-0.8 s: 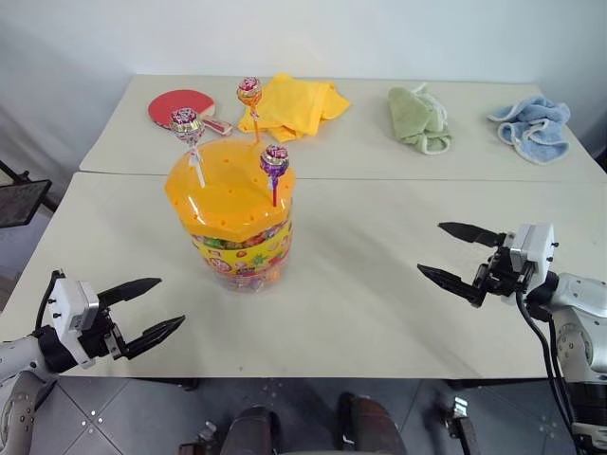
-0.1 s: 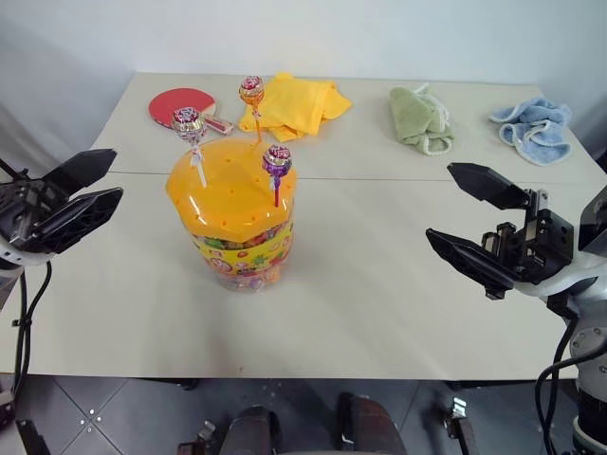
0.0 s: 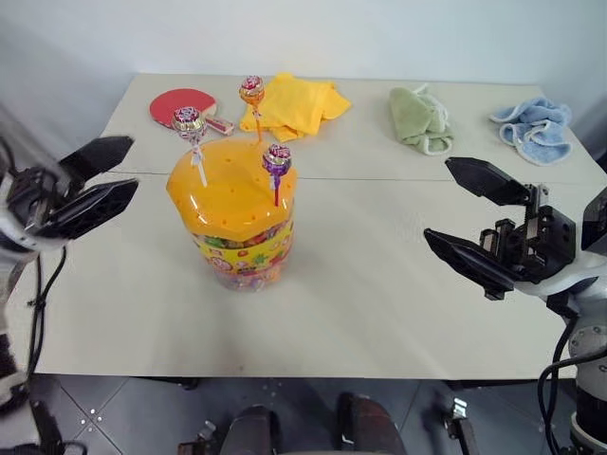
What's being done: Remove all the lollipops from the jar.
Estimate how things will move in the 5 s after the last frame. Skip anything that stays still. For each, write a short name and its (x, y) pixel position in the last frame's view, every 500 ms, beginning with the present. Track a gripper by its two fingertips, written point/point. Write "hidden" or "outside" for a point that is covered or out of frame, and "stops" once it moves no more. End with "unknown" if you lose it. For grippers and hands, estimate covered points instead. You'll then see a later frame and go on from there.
white lollipop: (192, 141) (192, 141) (167, 84) (116, 147) (104, 254) (121, 260) (125, 264) (120, 265) (126, 263) (122, 266) (120, 266)
purple lollipop: (275, 172) (275, 172) (275, 172) (268, 172) (268, 170) (268, 170) (265, 169) (258, 168) (357, 92) (441, 226) (456, 267)
orange lollipop: (253, 104) (255, 104) (256, 103) (250, 104) (251, 102) (251, 102) (248, 103) (242, 103) (248, 102) (239, 104) (238, 104)
left gripper: (134, 140)/(138, 181) (189, 141)/(190, 172) (186, 95)/(188, 106) (129, 161)/(132, 163) (100, 249)/(106, 256) (95, 208)/(113, 226) (106, 177)/(125, 208) (128, 152)/(140, 198) (132, 165)/(141, 215) (168, 218)/(169, 282) (127, 181)/(140, 228)
right gripper: (445, 160)/(424, 230) (427, 172)/(404, 246) (421, 174)/(396, 246) (397, 187)/(382, 260) (360, 192)/(353, 264) (326, 166)/(316, 231) (291, 165)/(283, 209) (256, 181)/(252, 193) (349, 110)/(343, 117) (442, 232)/(438, 236) (414, 191)/(409, 213)

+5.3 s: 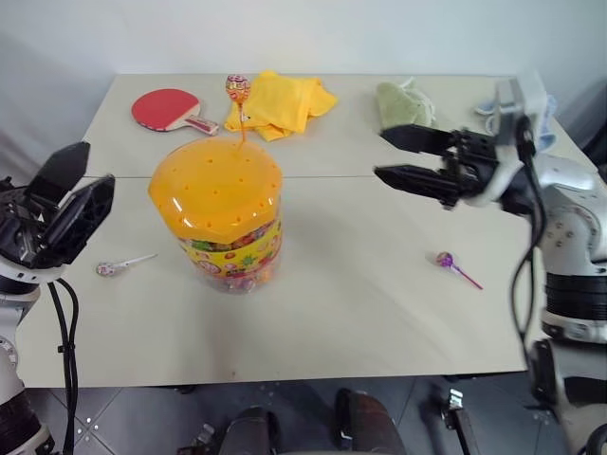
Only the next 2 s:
orange lollipop: (240, 103) (238, 101) (229, 100) (393, 74) (478, 246)
left gripper: (89, 143)/(114, 176) (96, 161)/(120, 189) (97, 151)/(113, 179) (174, 191)/(178, 249) (181, 228)/(172, 294)
right gripper: (379, 134)/(374, 170) (258, 111)/(236, 135) (222, 114)/(218, 118) (382, 85)/(377, 91) (476, 249)/(472, 253)

